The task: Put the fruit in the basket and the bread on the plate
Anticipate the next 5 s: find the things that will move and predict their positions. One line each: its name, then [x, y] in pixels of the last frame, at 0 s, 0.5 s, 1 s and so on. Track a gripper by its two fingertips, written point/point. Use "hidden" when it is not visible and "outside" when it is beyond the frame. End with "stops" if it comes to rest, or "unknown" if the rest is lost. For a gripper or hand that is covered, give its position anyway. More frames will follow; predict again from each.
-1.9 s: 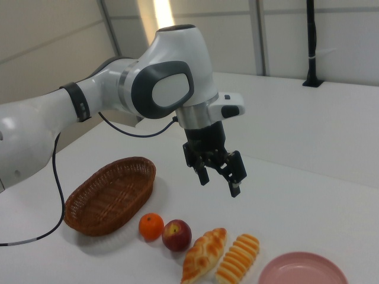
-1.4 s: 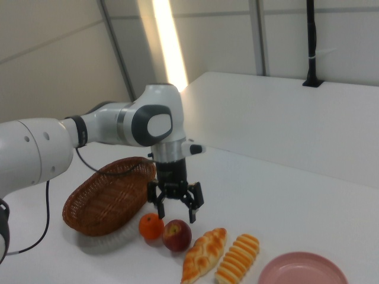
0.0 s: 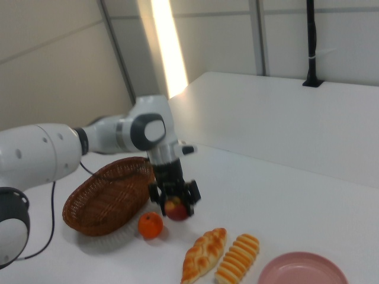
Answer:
red apple: [176, 208] [125, 193] [106, 193] [108, 202] [94, 202] [91, 201] [98, 199] [99, 198] [100, 198] [101, 198] hidden
braided pointed bread: [204, 256] [204, 256] [204, 256] [204, 256] [204, 256] [204, 256] [204, 256] [208, 250] [213, 242] [219, 235] [249, 246]
gripper: [191, 219]/[168, 218] [130, 179]/[108, 180] [114, 200]/[94, 204] [123, 201]/[102, 206] [143, 181]/[122, 180] [201, 218]/[175, 216] [216, 243]/[190, 242] [217, 250]/[199, 250] [211, 251]/[207, 251] [217, 234]/[213, 234] [265, 236]/[261, 235]

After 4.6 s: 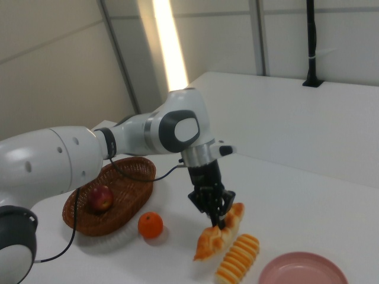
red apple: [101, 198] hidden hidden hidden [101, 198] [101, 198] [101, 197] [102, 195] [106, 198] [110, 201] [115, 204]
orange: [150, 225] [150, 225] [150, 225] [150, 225] [150, 225] [151, 225] [151, 225] [151, 224] [150, 215] [148, 203] [147, 192]
braided pointed bread: [220, 233] [257, 250] [293, 266] [309, 273] stops
brown wicker basket: [110, 196] [110, 196] [110, 196] [110, 196] [110, 196] [109, 195] [108, 195] [107, 194] [106, 195] [103, 198] [101, 200]
gripper: [221, 229]/[217, 228] [279, 244]/[274, 243] [309, 273]/[293, 269] [290, 236]/[260, 227] [196, 203]/[169, 203] [160, 213]/[134, 216] [154, 220]/[128, 223] [162, 217]/[138, 220] [166, 220]/[144, 223] [165, 216]/[145, 219] [159, 190]/[138, 191]

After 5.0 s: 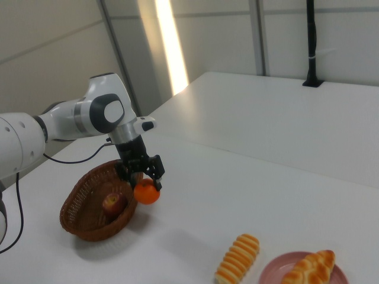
orange: [147, 192] [127, 188] [107, 185] [97, 186] hidden hidden hidden hidden hidden hidden hidden
ridged bread roll: [237, 260] [237, 260] [237, 260] [237, 260] [238, 260] [238, 261] [244, 262] [272, 266] [301, 270] [313, 275] [325, 279]
gripper: [159, 190]/[138, 191] [130, 174]/[110, 175] [119, 178]/[97, 182] [143, 174]/[122, 175] [200, 209]/[175, 206] [246, 250]/[220, 248] [249, 257]/[232, 255] [256, 240]/[250, 239] [307, 265]/[300, 262] [323, 282]/[308, 275] [330, 278]/[296, 265]

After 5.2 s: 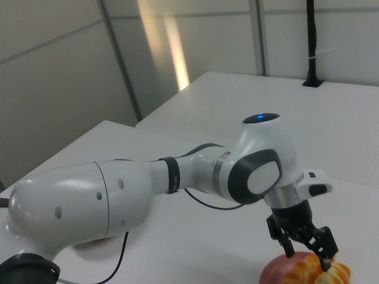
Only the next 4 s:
gripper: [327, 271]/[294, 258] [296, 223]/[265, 211] [239, 196]/[211, 186] [227, 198]/[199, 183] [235, 202]/[204, 187] [237, 200]/[205, 184] [234, 197]/[202, 182] [238, 202]/[204, 185] [240, 204]/[206, 187]

